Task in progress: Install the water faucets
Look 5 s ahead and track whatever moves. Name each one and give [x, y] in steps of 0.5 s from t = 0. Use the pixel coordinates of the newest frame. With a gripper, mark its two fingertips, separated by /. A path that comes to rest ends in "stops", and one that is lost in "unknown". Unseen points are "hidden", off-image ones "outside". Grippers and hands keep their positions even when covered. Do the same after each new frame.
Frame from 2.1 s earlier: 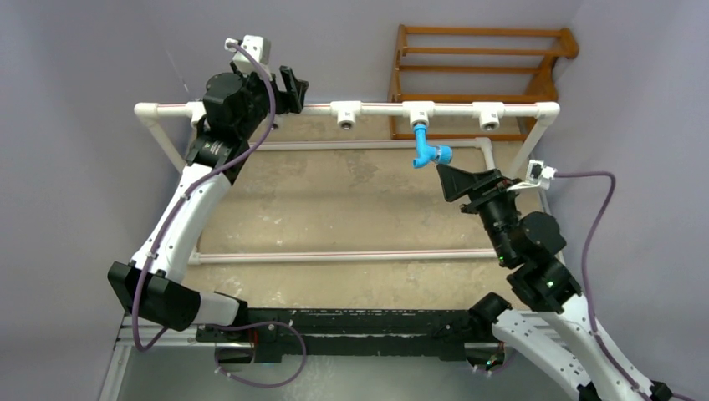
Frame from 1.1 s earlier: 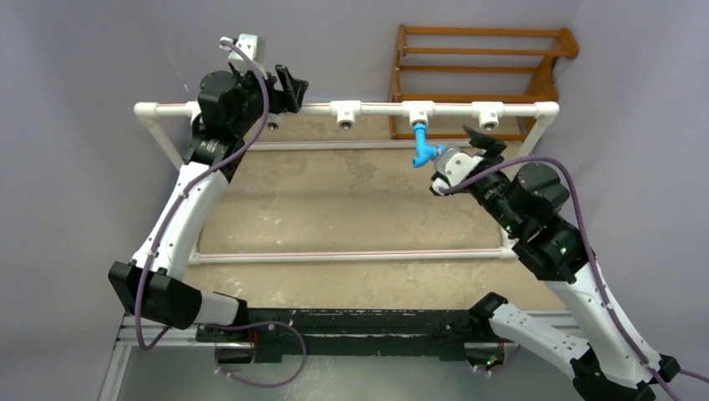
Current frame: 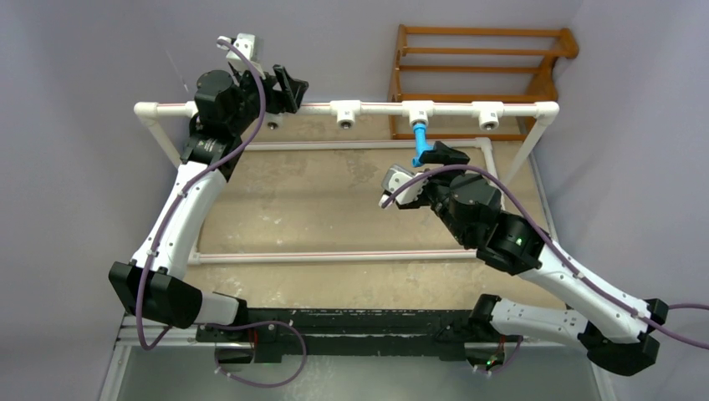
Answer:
robot's right gripper: [420, 169]/[435, 141] [423, 148]/[428, 142] [416, 150]/[425, 146] [413, 155]/[419, 158] [418, 152]/[416, 157] [444, 159]/[441, 177] [474, 155]/[499, 163] [418, 157]/[452, 131] [416, 163]/[436, 126] [407, 177]/[418, 144] [420, 156]/[426, 146]

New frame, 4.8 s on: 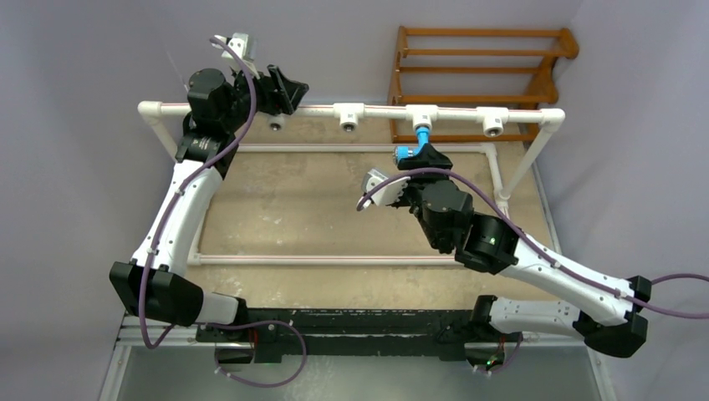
blue plastic faucet: [417, 153] [419, 148] [428, 149] [432, 157] [432, 156] [432, 156] [432, 156] [432, 156] [431, 156] [427, 157] [423, 164]
robot's right gripper: [415, 163]/[425, 143] [422, 152]/[427, 148] [415, 158]/[422, 160] [419, 159]/[418, 164] [421, 155]/[416, 170] [458, 160]/[464, 176] [454, 148]/[491, 142] [422, 187]/[441, 153] [426, 171]/[441, 142] [418, 158]/[429, 150] [411, 164]/[421, 164]

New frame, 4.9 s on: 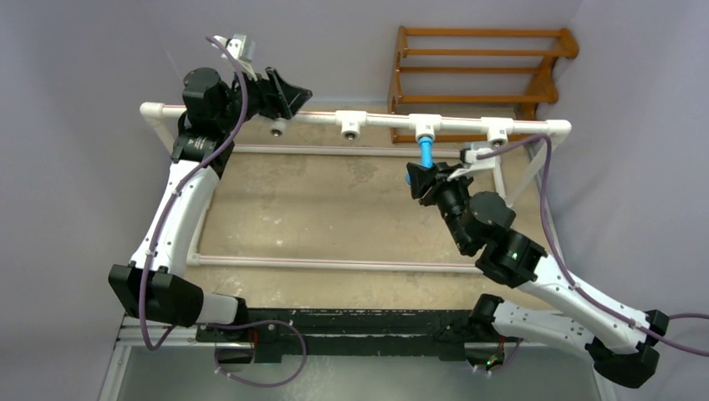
blue plastic faucet: [423, 164] [419, 161] [419, 161] [419, 161] [419, 161] [418, 159] [417, 157] [420, 152] [421, 149] stops
robot's right gripper: [410, 163]/[421, 162] [418, 154]/[428, 165] [441, 169]/[451, 171] [416, 185]/[416, 185] [417, 173]/[417, 173] [405, 167]/[405, 167] [394, 168]/[394, 168] [400, 153]/[400, 153] [421, 156]/[421, 156] [403, 151]/[403, 151] [400, 150]/[400, 150]

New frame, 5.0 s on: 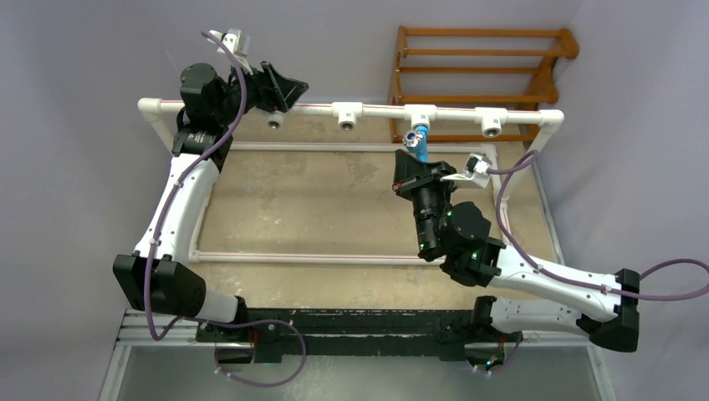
robot's right gripper: [401, 149]/[401, 149] [415, 144]/[415, 144] [451, 148]/[451, 148] [419, 133]/[419, 133] [406, 129]/[406, 129] [445, 129]/[445, 129] [446, 141]/[446, 141] [429, 155]/[429, 155] [418, 150]/[418, 150] [410, 162]/[410, 162] [393, 163]/[393, 163]

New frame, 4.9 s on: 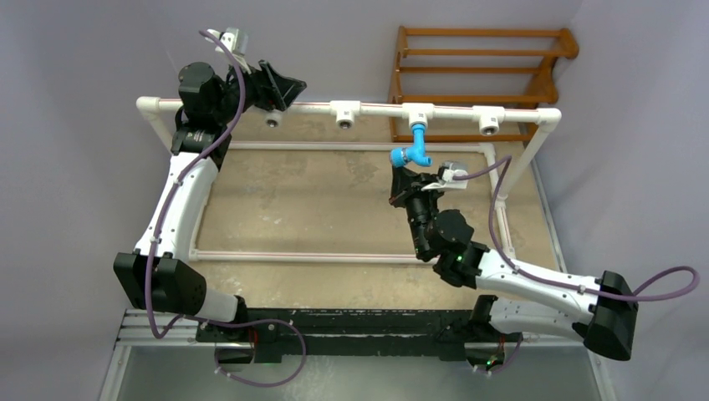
blue plastic faucet: [412, 151] [413, 148] [418, 143] [423, 143] [423, 143] [423, 143] [423, 143] [424, 142] [426, 141] stops
robot's right gripper: [395, 163]/[395, 163] [393, 153]/[393, 153] [404, 142]/[404, 142] [439, 148]/[439, 148] [438, 145]/[440, 145] [433, 144]/[458, 141] [401, 150]/[428, 148] [416, 138]/[436, 140] [416, 137]/[425, 141] [419, 141]/[420, 148] [429, 143]/[432, 162]

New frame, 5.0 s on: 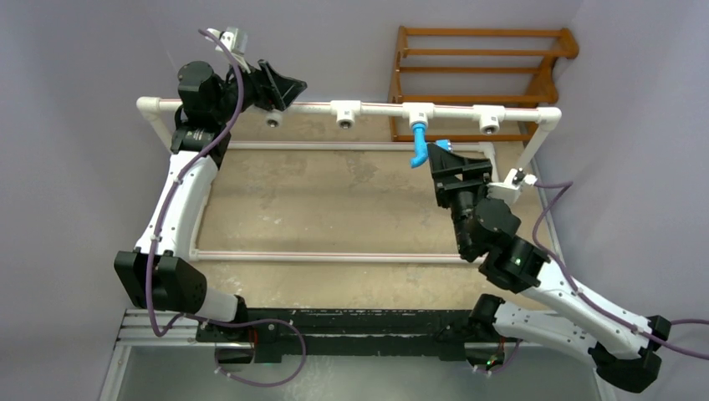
robot's right gripper: [431, 144]/[435, 163] [452, 153]/[477, 156] [424, 169]/[451, 146] [431, 157]/[447, 130] [418, 154]/[424, 139] [419, 148]/[424, 142] [414, 154]/[422, 155] [418, 148]/[421, 155] [420, 147]/[423, 154] [457, 139]/[471, 152] [415, 150]/[446, 122]

